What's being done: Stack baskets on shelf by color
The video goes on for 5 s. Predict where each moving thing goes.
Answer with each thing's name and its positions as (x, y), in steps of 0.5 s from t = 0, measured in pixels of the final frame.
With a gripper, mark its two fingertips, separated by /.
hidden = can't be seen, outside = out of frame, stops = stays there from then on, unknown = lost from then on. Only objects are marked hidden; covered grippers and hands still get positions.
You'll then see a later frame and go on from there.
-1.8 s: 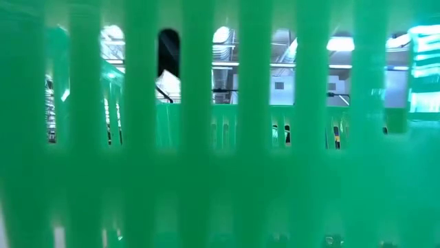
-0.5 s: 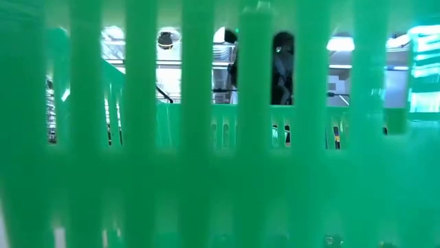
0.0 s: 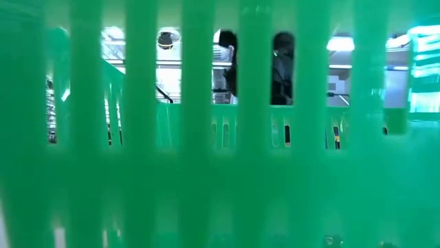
green slotted basket: (243, 134) (250, 15) (244, 38) (245, 80) (246, 110) (246, 108) (244, 101) (244, 98) (245, 100) (245, 107) (241, 105)
right gripper: (275, 121)/(278, 122) (271, 6)/(274, 6) (260, 36)/(263, 37) (258, 79)/(262, 80) (257, 108)/(260, 109) (257, 106)/(260, 107) (254, 98)/(258, 98) (256, 94)/(259, 95) (258, 97)/(262, 98) (258, 103)/(262, 104) (255, 100)/(258, 101)

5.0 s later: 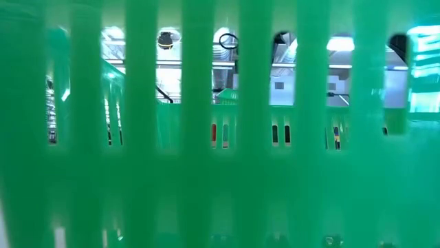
green slotted basket: (241, 105) (242, 108) (241, 115) (241, 122) (241, 126) (241, 127) (241, 127) (241, 127) (241, 127) (241, 127) hidden
green slotted basket: (220, 124) (220, 124) (220, 124) (220, 124) (220, 124) (220, 124) (220, 124) (220, 124) (220, 124) (232, 127) (294, 143)
right gripper: (255, 100)/(258, 101) (255, 102)/(258, 103) (254, 109)/(257, 109) (251, 113)/(259, 114) (246, 102)/(257, 103) (239, 81)/(252, 83) outside outside outside outside (318, 79)/(326, 81)

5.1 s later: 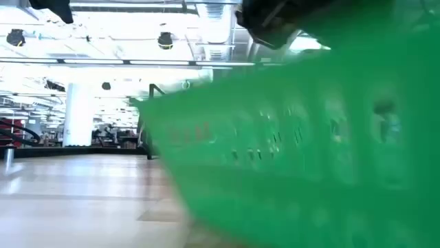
green slotted basket: (306, 146) (224, 62) (249, 70) (249, 95) (248, 96) (246, 100) (247, 110) stops
left gripper: (67, 23)/(72, 22) (81, 23)/(86, 21) (96, 32)/(100, 30) (99, 37)/(104, 34) (102, 40)/(107, 39) (104, 43)/(109, 41) stops
right gripper: (318, 79)/(326, 81) (243, 59)/(246, 60) (258, 71)/(262, 72) (254, 96)/(257, 96) (252, 96)/(255, 97) (252, 96)/(256, 97) (246, 108)/(252, 110) (241, 96)/(244, 96) (235, 89)/(239, 89) (236, 96)/(241, 96) (232, 97)/(236, 98)

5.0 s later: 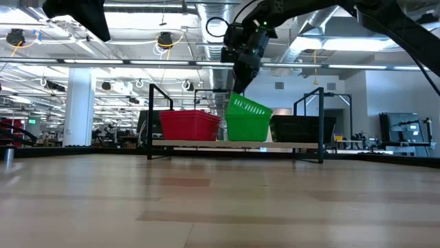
green slotted basket: (248, 112) (248, 119) (248, 124) (247, 124) (245, 124) (243, 124) stops
wooden shelf with black metal frame: (236, 134) (236, 134) (236, 134) (235, 134) (233, 134) (230, 134) stops
left gripper: (105, 43)/(110, 41) (104, 43)/(109, 41) (101, 44)/(106, 42) (99, 44)/(104, 43) (103, 42)/(108, 41) (107, 40)/(112, 39) (123, 48)/(128, 47) (158, 71)/(162, 70) (192, 94)/(196, 93) (193, 103)/(196, 103) (185, 109)/(188, 109)
right gripper: (232, 97)/(236, 98) (257, 80)/(261, 81) (298, 68)/(301, 68) (335, 73)/(338, 73) (335, 95)/(338, 95) (334, 116)/(338, 117) (331, 115)/(335, 116) (325, 78)/(328, 79) (318, 41)/(320, 43) (316, 34)/(319, 36) (316, 34)/(318, 37)

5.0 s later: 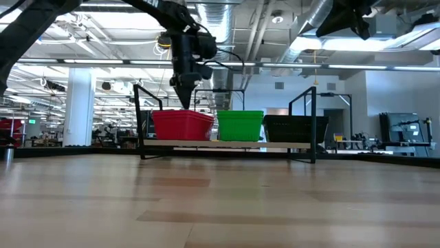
green slotted basket: (240, 126) (240, 126) (240, 126) (240, 126) (240, 126) (235, 126) (230, 126) (228, 126) (228, 126) (226, 126) (223, 125)
green slotted basket: (240, 124) (240, 124) (240, 124) (240, 124) (240, 124) (235, 124) (230, 123) (228, 123) (228, 123) (226, 123) (223, 123)
green slotted basket: (240, 129) (240, 129) (240, 129) (240, 129) (240, 129) (235, 129) (230, 129) (228, 129) (228, 129) (226, 128) (223, 128)
stack of red baskets: (182, 125) (180, 125) (177, 124) (175, 124) stops
left gripper: (185, 109)/(188, 109) (192, 107)/(195, 107) (198, 106)/(201, 105) (210, 108)/(213, 107) (230, 116)/(234, 115) (225, 114)/(229, 113) (220, 112)/(225, 111) (219, 111)/(223, 111) (220, 112)/(223, 111) (218, 115)/(221, 114) (217, 117)/(221, 116)
right gripper: (316, 34)/(318, 37) (315, 34)/(318, 36) (315, 34)/(317, 36) (314, 34)/(317, 36) (313, 33)/(316, 35) (313, 32)/(316, 35) (313, 32)/(316, 34) (311, 27)/(314, 30) (309, 20)/(311, 23) stops

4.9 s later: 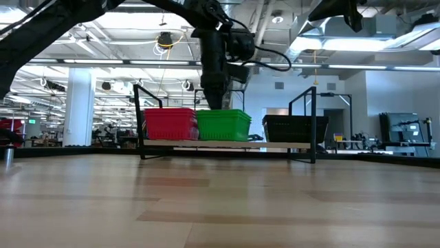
stack of black baskets: (296, 129) (296, 129) (296, 129) (296, 129) (296, 129) (293, 129) (289, 129) (289, 129) (289, 130) (286, 129) (279, 129)
left gripper: (215, 118)/(219, 117) (223, 114)/(228, 114) (261, 85)/(264, 83) (270, 98)/(274, 96) (274, 108)/(277, 106) (264, 114)/(267, 112) (259, 114)/(262, 112) (269, 110)/(273, 108) (278, 110)/(282, 108) (271, 122)/(274, 120) (258, 115)/(263, 114)

